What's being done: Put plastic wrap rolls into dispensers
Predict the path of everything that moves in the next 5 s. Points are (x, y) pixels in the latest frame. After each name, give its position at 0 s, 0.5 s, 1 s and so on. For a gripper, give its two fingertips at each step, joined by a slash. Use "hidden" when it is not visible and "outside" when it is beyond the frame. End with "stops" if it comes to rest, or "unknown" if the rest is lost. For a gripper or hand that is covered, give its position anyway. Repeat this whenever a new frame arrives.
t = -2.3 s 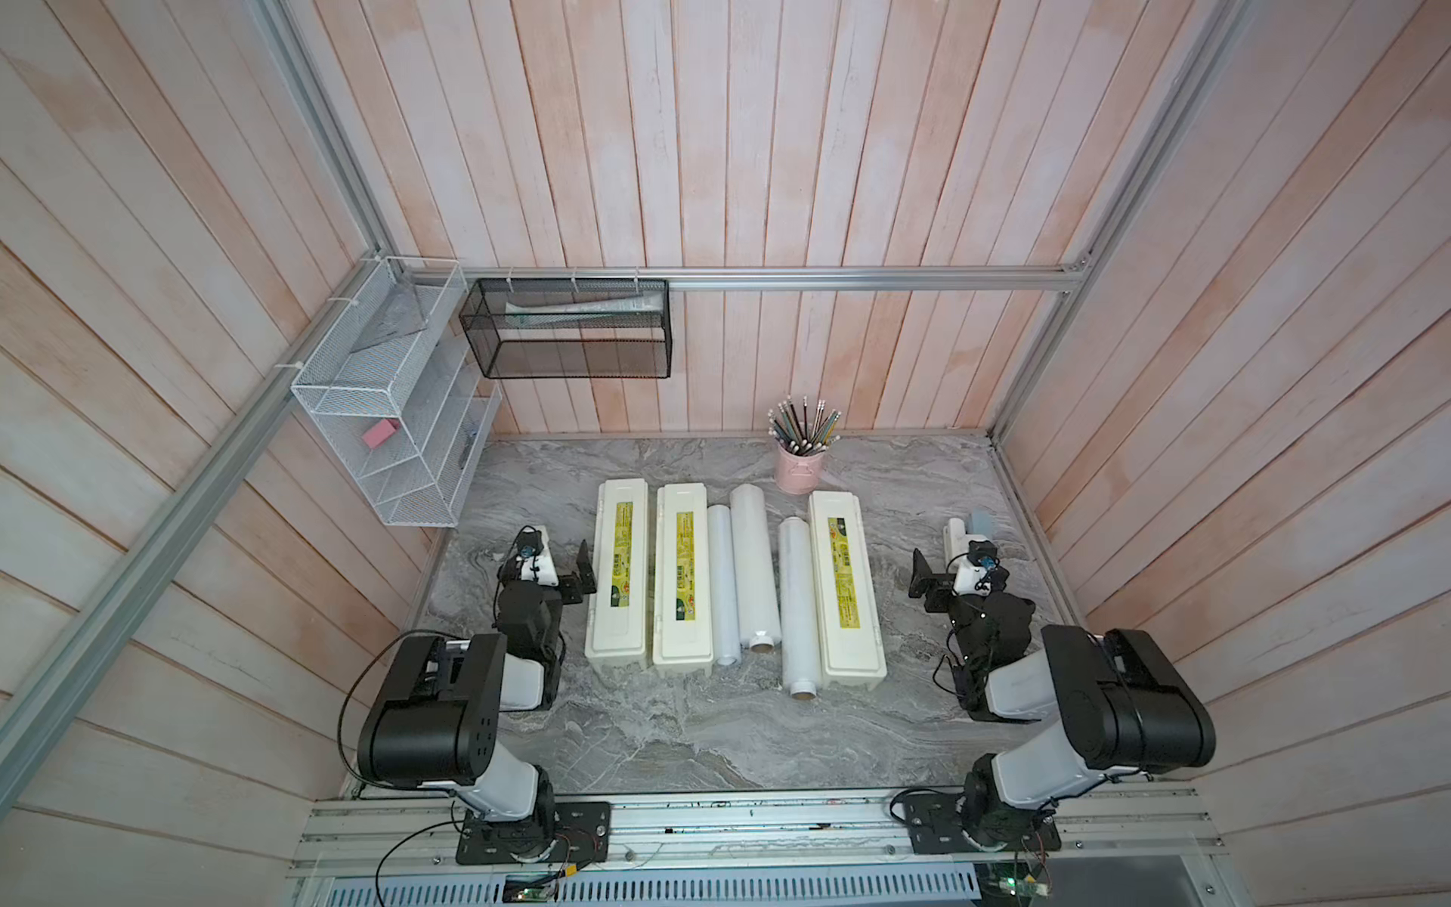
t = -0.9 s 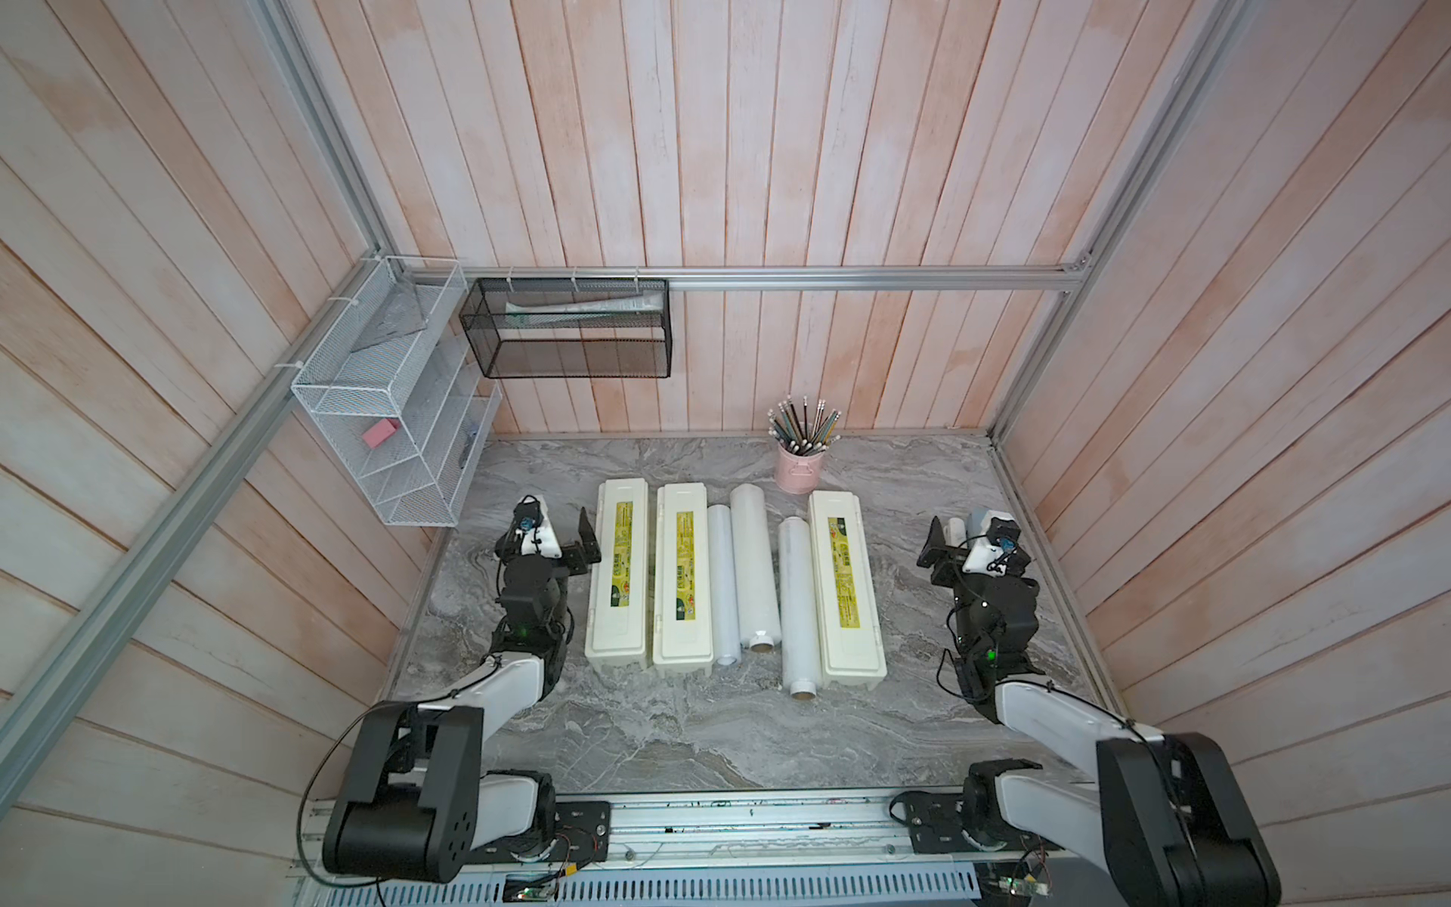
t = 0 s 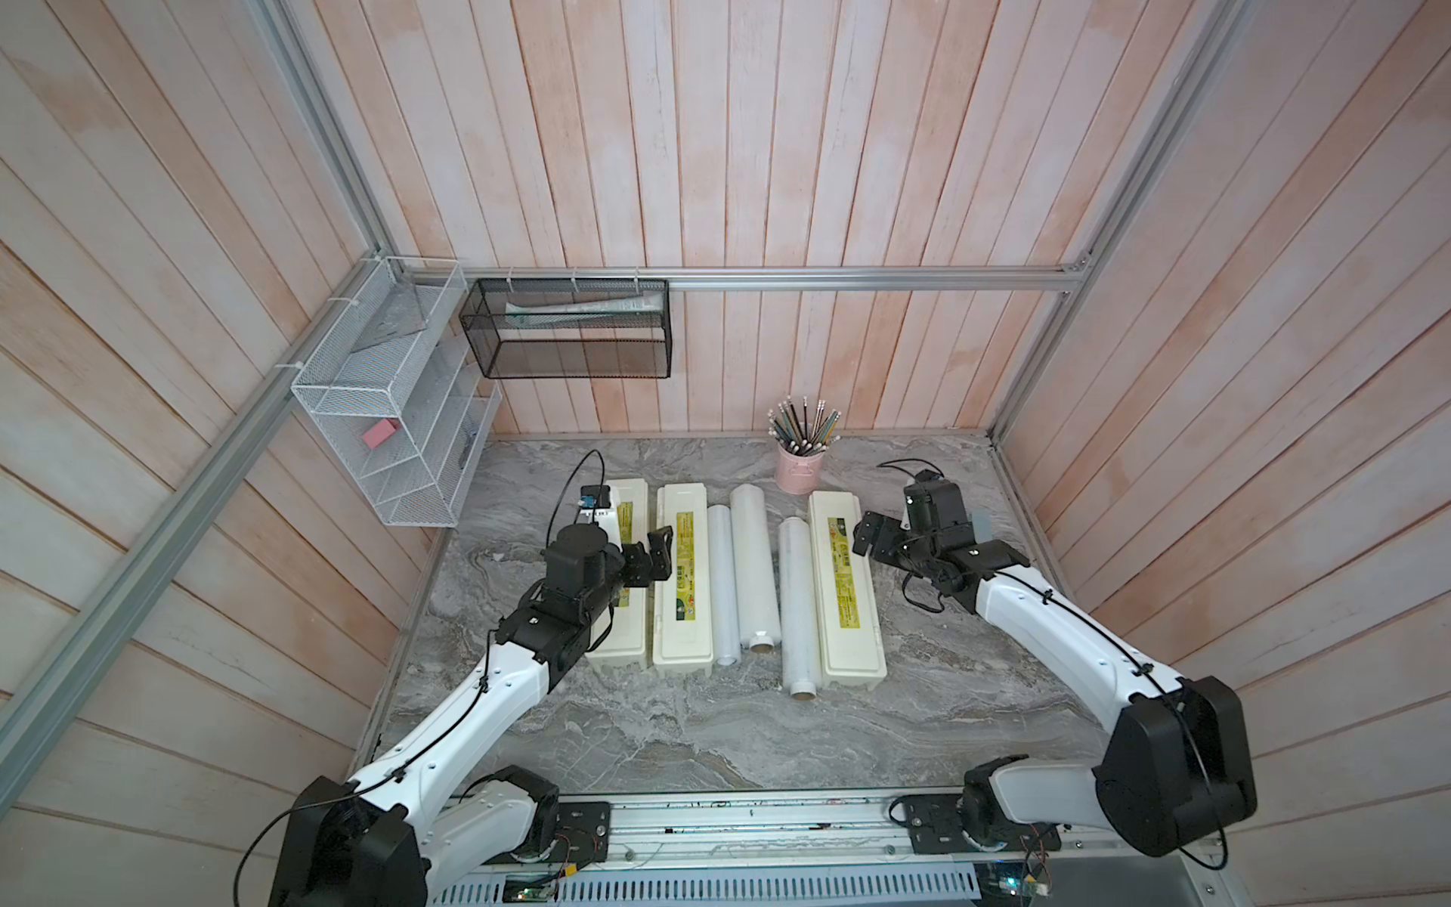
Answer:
cream dispenser lid with yellow label: (846, 583) (846, 583) (846, 583) (849, 583) (872, 566) (909, 515) (893, 494) (880, 481) stops
cream dispenser base tray: (846, 592) (846, 592) (846, 592) (849, 592) (869, 575) (900, 524) (884, 505) (871, 492) stops
robot's left gripper: (616, 533)/(670, 531) (657, 554)/(710, 563) (665, 552)/(717, 562) (676, 557)/(727, 570) (725, 555)/(774, 584) (776, 565)/(822, 617) (811, 552)/(855, 605) (830, 538)/(874, 587) (836, 532)/(879, 578) stops
robot's right gripper: (857, 530)/(908, 546) (825, 583)/(879, 588) (823, 626)/(879, 626) (826, 638)/(880, 640) (843, 625)/(896, 633) (875, 543)/(923, 570) (857, 507)/(898, 539) stops

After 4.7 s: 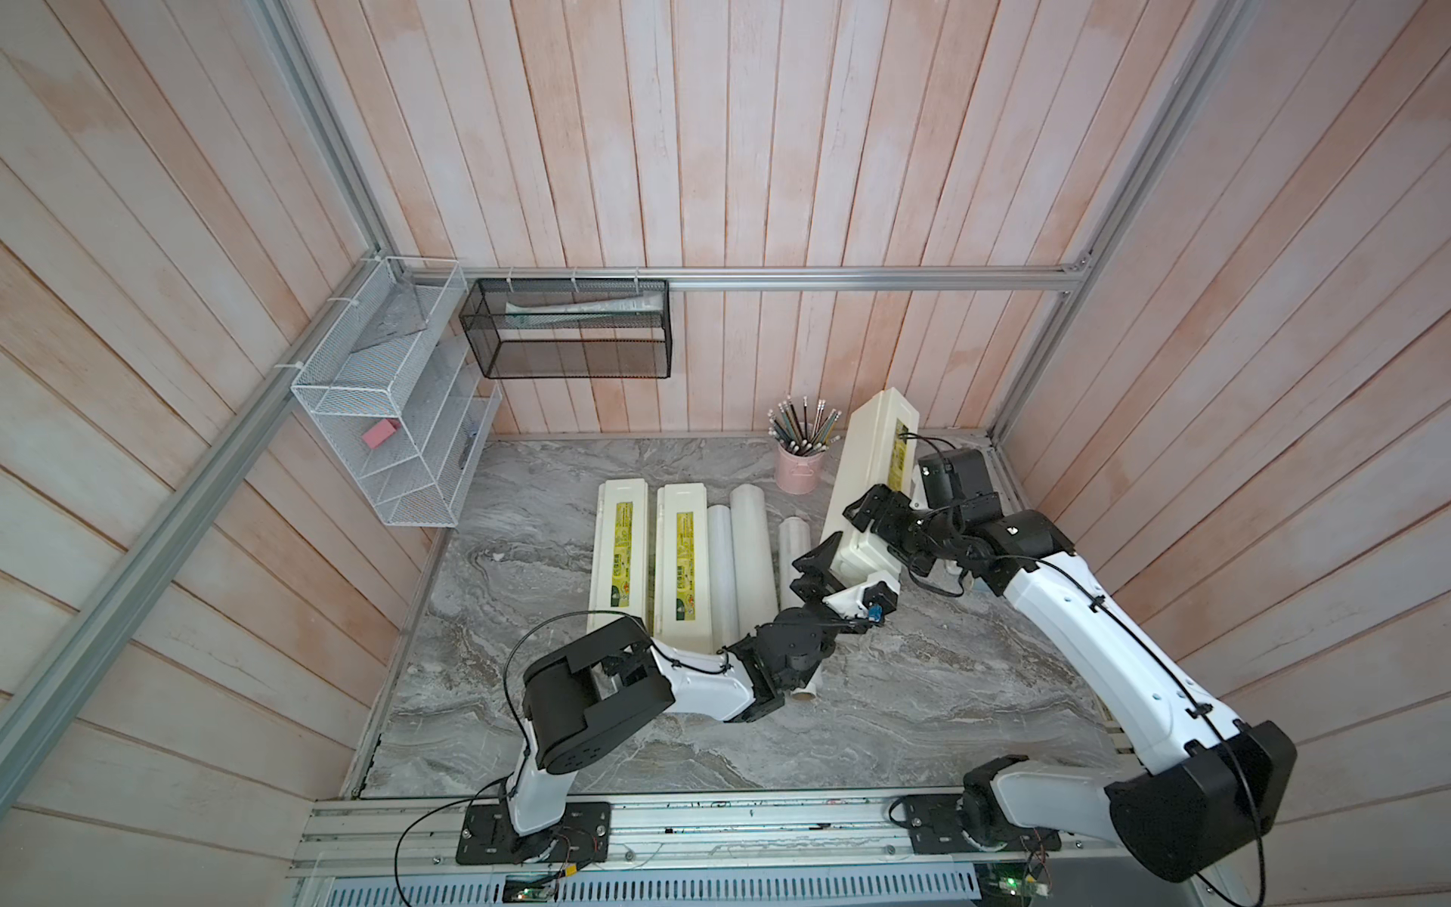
cream dispenser lid with yellow label: (877, 483) (886, 490) (892, 501) (893, 506) (895, 508) (906, 505) (930, 494) (943, 544) (942, 576) (944, 598) (938, 610)
cream dispenser base tray: (868, 494) (873, 501) (878, 512) (880, 517) (879, 520) (871, 523) (859, 533) (867, 559) (865, 578) (841, 567) (841, 569)
robot's left gripper: (840, 534)/(880, 573) (850, 542)/(889, 581) (855, 554)/(893, 593) (856, 559)/(893, 599) (850, 557)/(892, 594) (850, 562)/(892, 597) (839, 565)/(881, 597) (849, 577)/(902, 602) (844, 600)/(898, 620) (810, 591)/(863, 603) (816, 598)/(870, 610)
robot's right gripper: (846, 511)/(886, 542) (857, 519)/(895, 550) (862, 533)/(899, 564) (860, 540)/(895, 571) (859, 540)/(896, 570) (875, 538)/(912, 568) (900, 519)/(935, 548) (912, 580)/(955, 608) (907, 605)/(950, 632) (913, 623)/(958, 653) (900, 636)/(949, 663)

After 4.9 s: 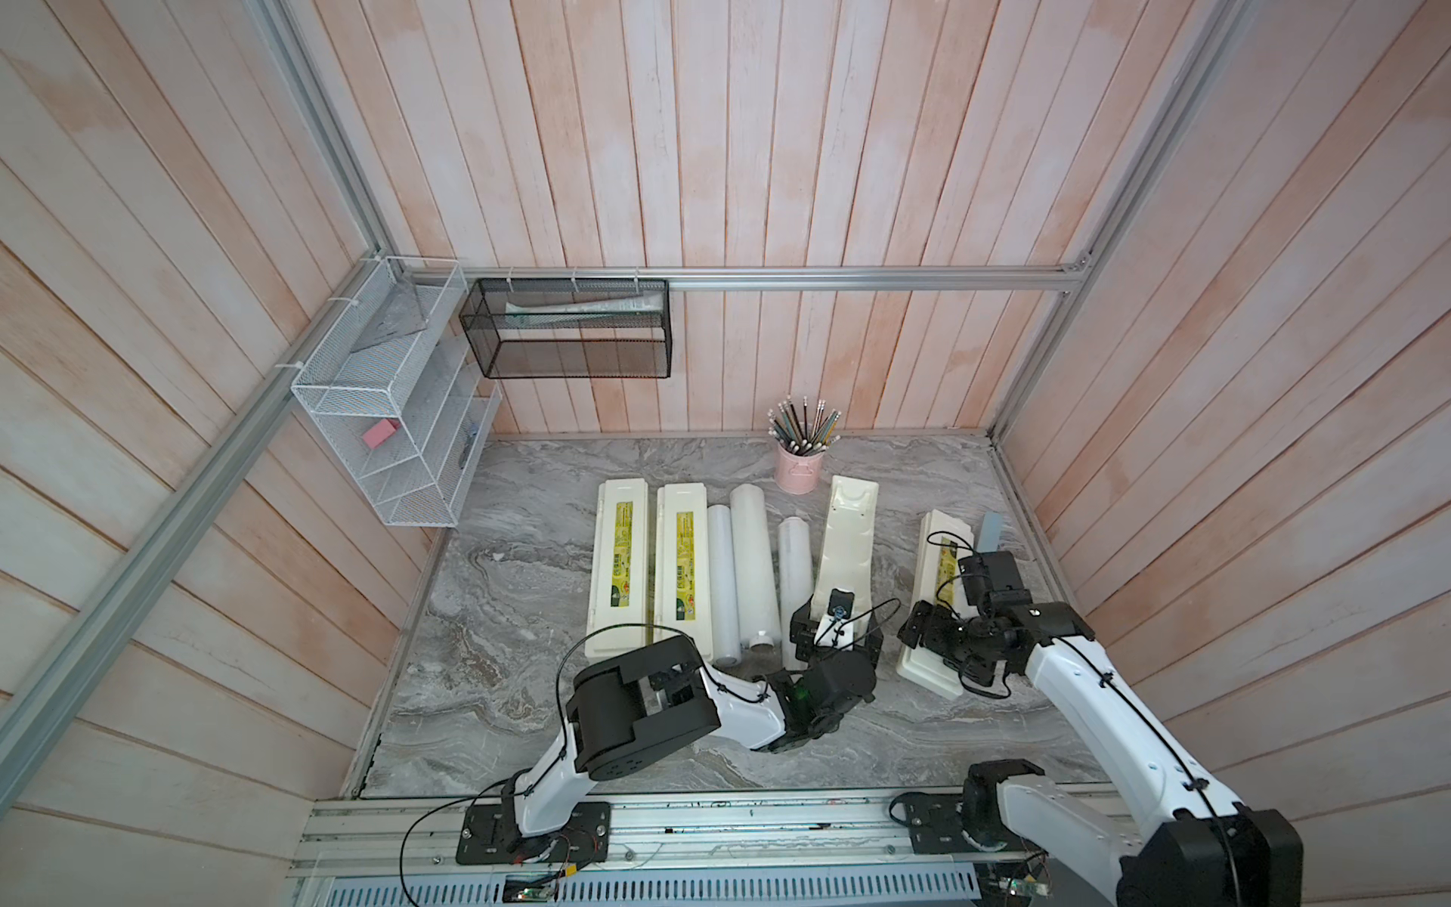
cream dispenser lid with yellow label: (939, 603) (936, 635) (938, 645) stops
cream dispenser base tray: (841, 569) (841, 569) (854, 570) (865, 571) stops
robot's left gripper: (816, 597)/(869, 610) (817, 599)/(870, 611) (828, 605)/(881, 619) (835, 606)/(888, 619) (838, 610)/(897, 628) (791, 586)/(849, 597) (726, 550)/(779, 548) (678, 546)/(729, 539) (681, 556)/(731, 549) stops
robot's right gripper: (902, 634)/(950, 661) (894, 671)/(944, 699) (895, 686)/(948, 720) (907, 643)/(958, 682) (919, 611)/(973, 647) (894, 584)/(945, 608) (832, 580)/(878, 589) (786, 586)/(828, 589) (780, 597)/(817, 600) stops

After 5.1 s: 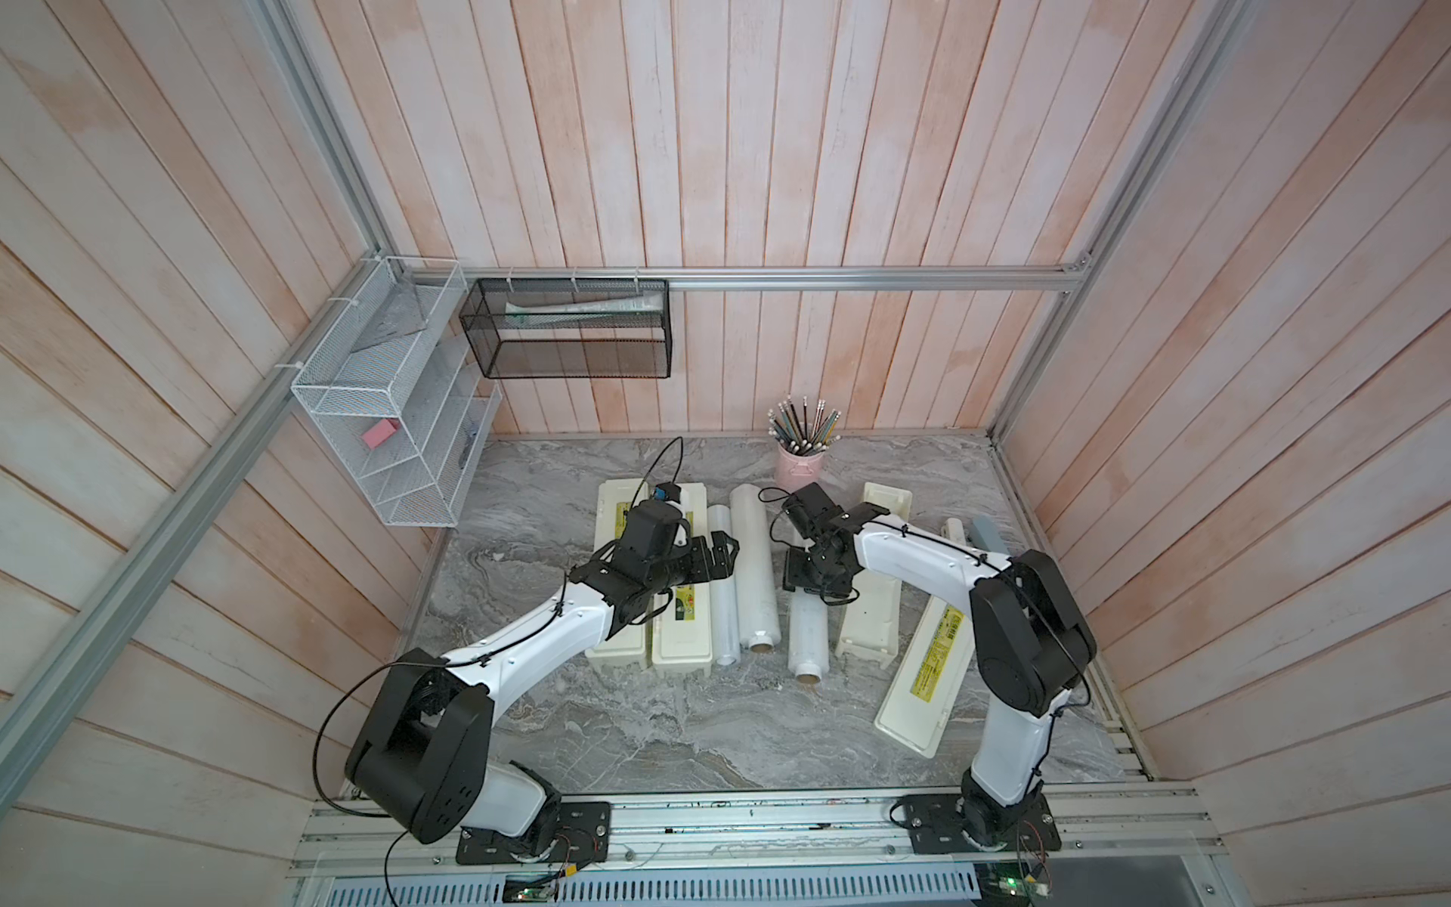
white plastic wrap roll: (809, 590) (846, 553) (886, 560) (884, 564) (882, 567) (884, 560) (882, 569) stops
robot's left gripper: (689, 553)/(737, 546) (690, 553)/(738, 546) (690, 553)/(738, 546) (689, 558)/(738, 550) (691, 558)/(739, 551) (691, 558)/(739, 551) (692, 559)/(740, 552) (697, 560)/(745, 555) (741, 551)/(783, 556) (785, 545)/(822, 554) (813, 552)/(846, 561)
robot's right gripper: (788, 584)/(820, 589) (824, 538)/(856, 549) (867, 549)/(899, 561) (866, 553)/(898, 563) (864, 557)/(896, 567) (866, 547)/(898, 557) (865, 560)/(896, 571) (860, 564)/(892, 574) (860, 525)/(911, 542) (902, 595)/(954, 625) (920, 631)/(971, 668)

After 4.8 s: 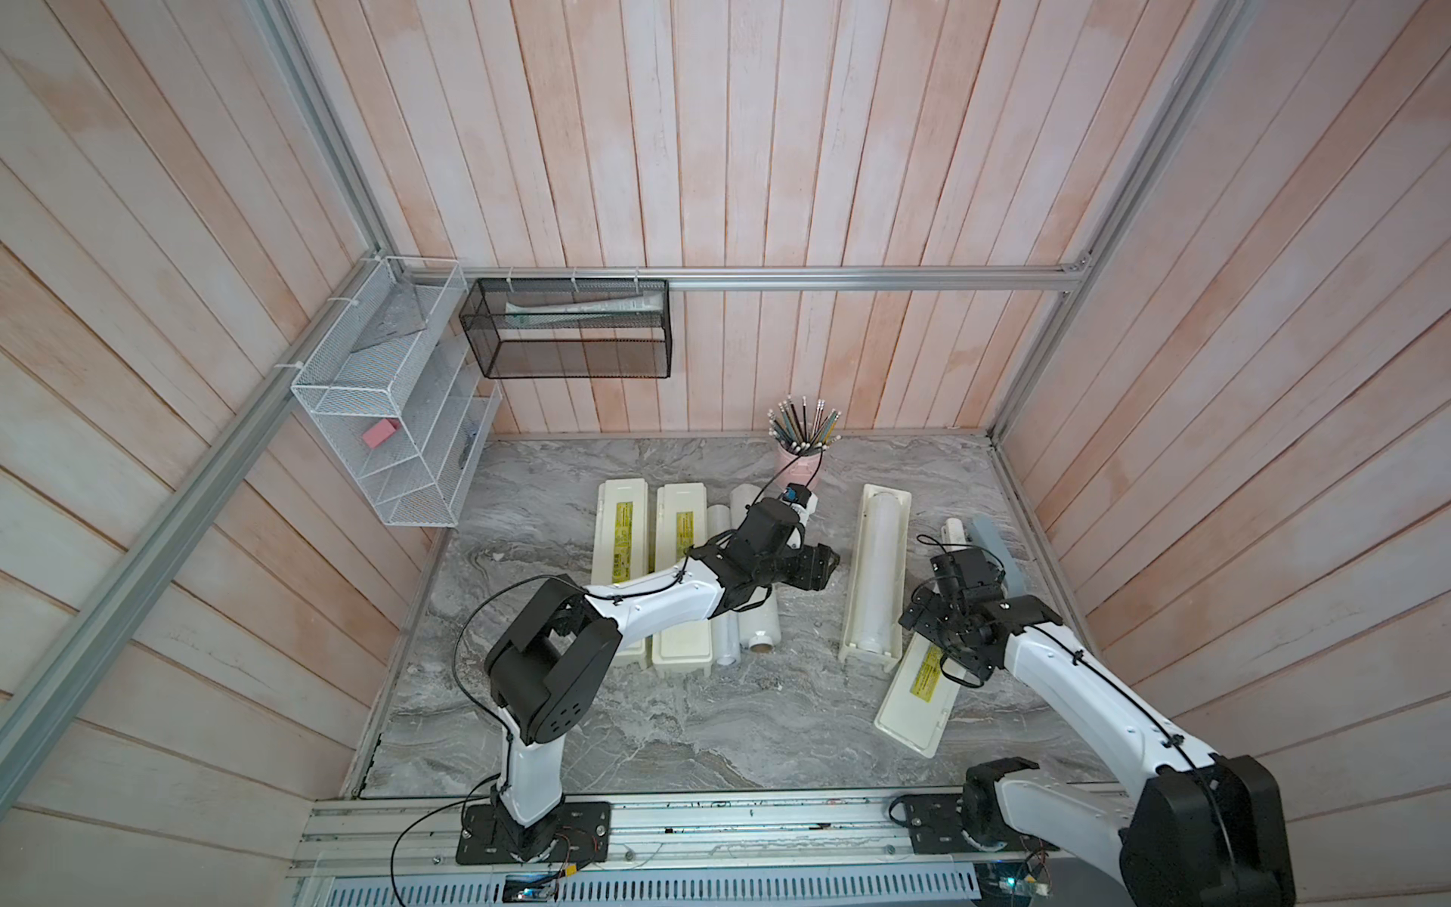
cream dispenser lid with yellow label: (939, 653) (941, 655) (939, 650) (944, 641) (949, 621) (951, 612) (949, 608) (942, 604) (934, 601) (923, 612) (900, 614)
cream dispenser base tray: (877, 576) (877, 576) (877, 576) (877, 576) (877, 576) (876, 576) (874, 580) (866, 592) (857, 605) stops
white plastic wrap roll: (877, 574) (877, 574) (877, 574) (877, 574) (877, 574) (877, 574) (875, 578) (865, 591) (857, 605) stops
robot's left gripper: (804, 550)/(839, 560) (823, 557)/(856, 566) (824, 562)/(857, 571) (832, 553)/(864, 560) (833, 556)/(862, 563) (845, 561)/(861, 566) (855, 568)/(856, 568) (842, 578)/(843, 579) (833, 597)/(835, 597) (809, 595)/(856, 608) (766, 589)/(814, 598)
robot's right gripper: (915, 617)/(967, 653) (918, 640)/(969, 677) (917, 636)/(963, 670) (922, 628)/(969, 661) (926, 604)/(975, 633) (928, 603)/(977, 630) (926, 595)/(975, 621) (919, 590)/(967, 615) (908, 587)/(955, 612) (895, 599)/(941, 623) (874, 599)/(920, 624)

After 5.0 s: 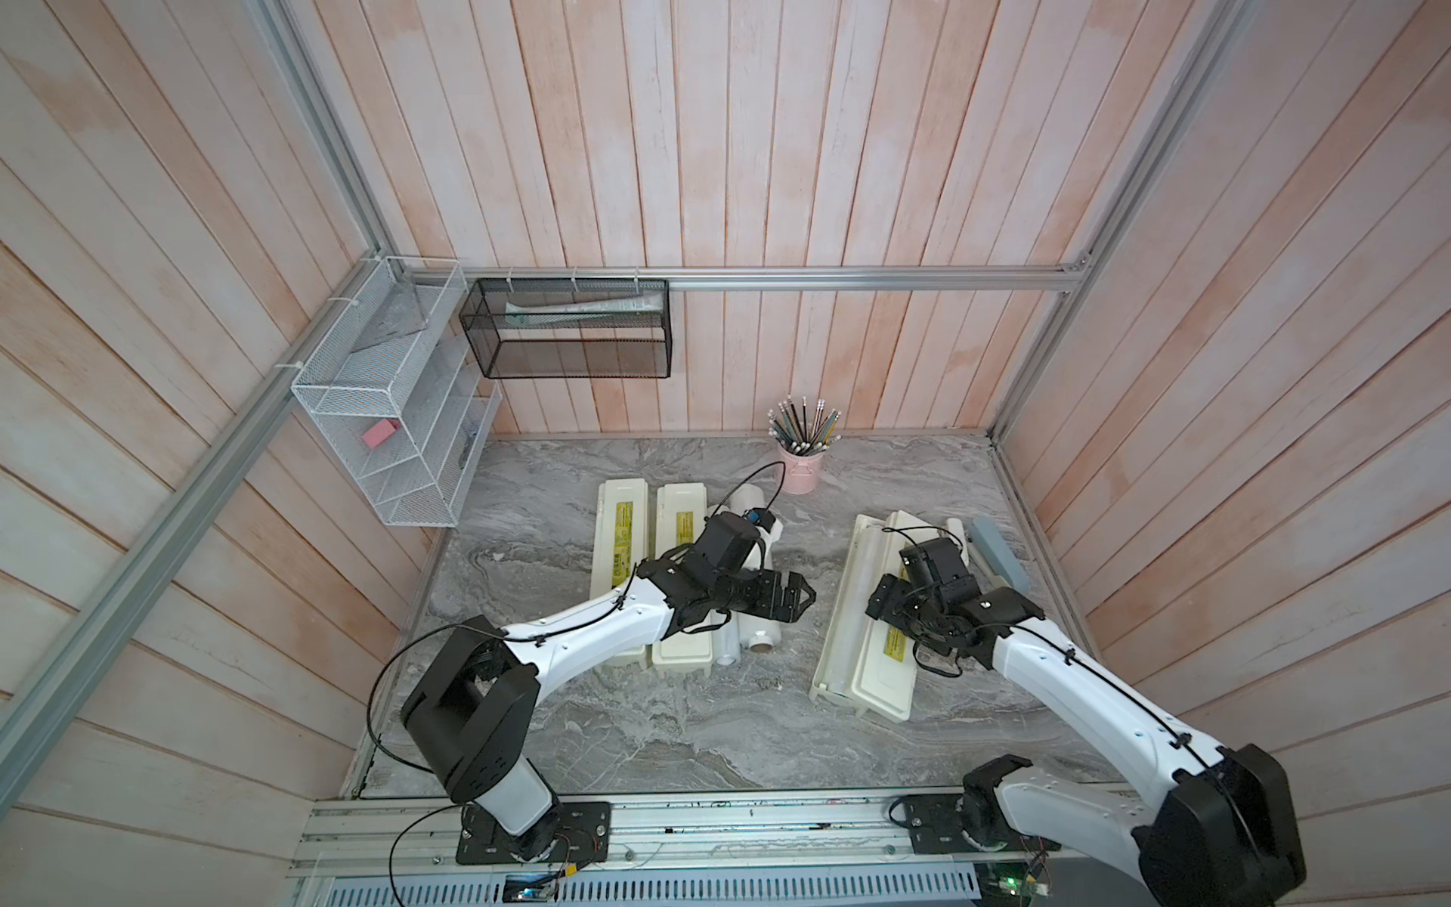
cream dispenser lid with yellow label: (900, 614) (886, 607) (875, 601) (874, 602) (872, 603) stops
robot's left gripper: (766, 589)/(814, 598) (792, 630)/(833, 643) (799, 651)/(841, 660) (809, 655)/(849, 661) (807, 666)/(848, 670) (812, 675)/(852, 675) stops
robot's right gripper: (874, 599)/(920, 624) (858, 589)/(903, 613) (850, 586)/(895, 610) (848, 589)/(894, 612) (845, 590)/(893, 613) (839, 594)/(888, 616) stops

